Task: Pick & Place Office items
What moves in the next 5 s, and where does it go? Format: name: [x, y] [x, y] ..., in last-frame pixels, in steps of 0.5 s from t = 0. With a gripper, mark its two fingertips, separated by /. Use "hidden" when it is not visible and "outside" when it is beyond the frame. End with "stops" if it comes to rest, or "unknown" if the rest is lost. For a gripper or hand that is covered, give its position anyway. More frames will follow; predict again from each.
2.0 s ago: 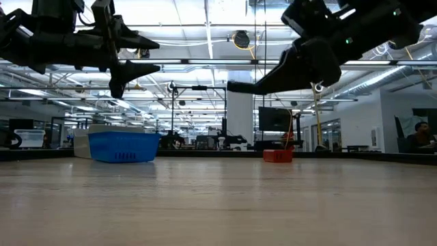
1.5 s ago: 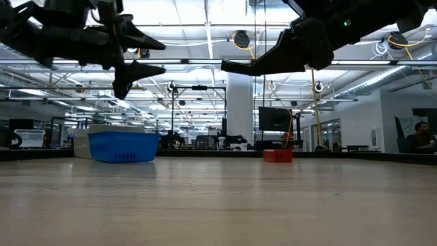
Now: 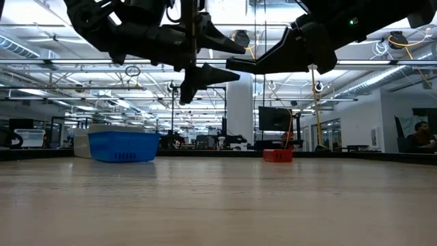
black rectangular box with label: [245, 66] [245, 66] [245, 66] [244, 64] [243, 58] [232, 55] [191, 58] [145, 91] [125, 118] hidden hidden
robot's left gripper: [239, 76]/[243, 52] [239, 74]/[243, 50] [239, 73]/[243, 51] [241, 66]/[242, 60] [240, 58]/[241, 53] [229, 54]/[230, 50] [187, 54]/[187, 51] [140, 89]/[142, 87] [120, 116]/[123, 114] [122, 124]/[125, 122] [127, 119]/[132, 116]
robot's right gripper: [256, 69]/[257, 66] [256, 70]/[257, 66] [256, 70]/[257, 66] [255, 68]/[258, 65] [260, 63]/[261, 66] [287, 51]/[285, 59] [312, 42]/[308, 54] [313, 44]/[309, 56] [312, 46]/[309, 58] stops

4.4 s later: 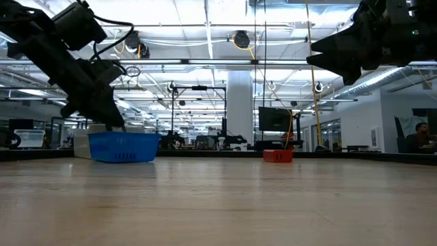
robot's left gripper: [119, 125]/[123, 124] [127, 119]/[132, 117] [131, 114]/[135, 111] [120, 123]/[124, 120] [128, 115]/[132, 112] [150, 83]/[153, 78] [158, 79]/[161, 73] [163, 65]/[165, 48] stops
robot's right gripper: [312, 46]/[309, 58] [312, 46]/[308, 58] [309, 53]/[306, 64] [309, 52]/[306, 64] [309, 53]/[306, 64] [308, 69]/[306, 79] [282, 133]/[292, 131] [274, 153]/[289, 153] [266, 157]/[282, 157] [268, 150]/[281, 149] [268, 155]/[281, 153]

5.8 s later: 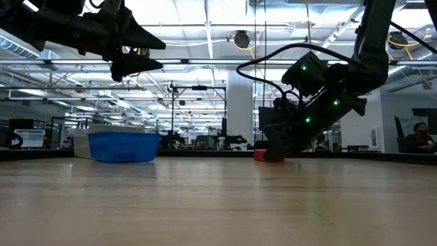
red power adapter: [269, 156] [265, 150] [255, 115] [246, 83] [241, 66] [238, 56] [238, 56] [238, 57] [238, 55] [239, 51] [219, 45]
robot's left gripper: [163, 65]/[166, 47] [163, 65]/[166, 47] [163, 64]/[167, 42] [170, 71]/[175, 45] [204, 62]/[208, 32] [229, 69]/[236, 40] [241, 64]/[247, 33] [241, 63]/[246, 38] [241, 63]/[245, 45] [242, 58]/[244, 42] [225, 41]/[226, 29]
robot's right gripper: [267, 157]/[279, 155] [267, 157]/[276, 153] [256, 125]/[264, 122] [250, 75]/[255, 75] [245, 62]/[249, 63] [245, 59]/[248, 60] [245, 62]/[249, 62] [246, 62]/[249, 62] [246, 63]/[249, 63] [246, 62]/[249, 63] [258, 55]/[261, 61]

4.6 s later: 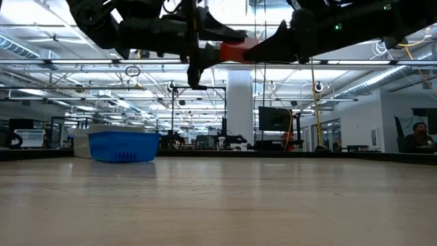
red power adapter: [239, 51] [215, 43] [185, 43] [151, 61] [116, 84] [106, 105] hidden hidden hidden hidden hidden
robot's left gripper: [241, 52]/[243, 37] [220, 40]/[222, 29] [186, 38]/[191, 32] [158, 46]/[162, 42] [117, 76]/[124, 74] [104, 99]/[113, 96] [100, 105]/[109, 101] [109, 108]/[113, 106] [134, 92]/[134, 91] [126, 58]/[125, 57] [100, 43]/[97, 40]
robot's right gripper: [245, 59]/[249, 61] [262, 55]/[265, 62] [285, 56]/[284, 66] [309, 62]/[305, 76] [309, 66]/[307, 79] [309, 65]/[306, 79] [308, 67]/[306, 81] [308, 67]/[306, 80] [309, 71]/[307, 83] [311, 72]/[309, 83] [324, 51]/[317, 65]

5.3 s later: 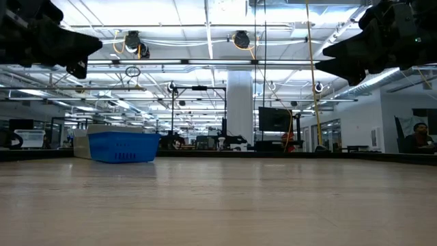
robot's left gripper: [101, 46]/[98, 43] [103, 57]/[100, 55] stops
robot's right gripper: [325, 49]/[318, 63] [340, 43]/[327, 56] [355, 37]/[338, 51] [362, 56]/[346, 67] [364, 58]/[346, 68] stops

